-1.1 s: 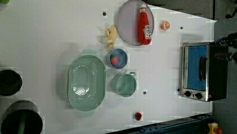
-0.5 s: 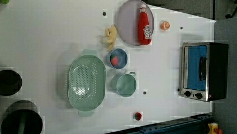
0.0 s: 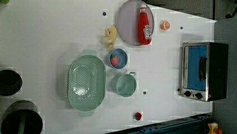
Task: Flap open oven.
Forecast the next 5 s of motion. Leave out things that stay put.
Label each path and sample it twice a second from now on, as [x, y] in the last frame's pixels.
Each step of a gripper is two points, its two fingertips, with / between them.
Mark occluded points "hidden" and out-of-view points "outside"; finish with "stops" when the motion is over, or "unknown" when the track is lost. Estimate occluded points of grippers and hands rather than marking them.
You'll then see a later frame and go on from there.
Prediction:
blue oven door with black handle: [197, 68] [197, 68] [197, 68] [197, 68] [197, 68] [197, 68] [197, 68] [196, 68] [194, 68] [190, 68] [185, 68]
robot gripper: outside [225, 86]/[223, 83] [225, 80]/[223, 79] [221, 75]/[218, 75] [211, 72]/[209, 72] [205, 70]/[203, 70] [203, 70]/[201, 70] [201, 70]/[199, 70] [195, 68]/[193, 69] [184, 67]/[182, 68] [177, 68]/[176, 69]

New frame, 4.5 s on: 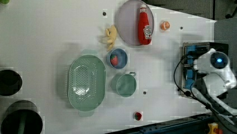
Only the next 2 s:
blue oven door with black handle: [190, 68] [185, 68] [180, 67] [177, 67] [177, 67]
robot gripper: [184, 67]/[182, 68] [177, 68]/[176, 69] [170, 69]/[170, 69] [160, 67]/[162, 69] [170, 58]/[172, 61]

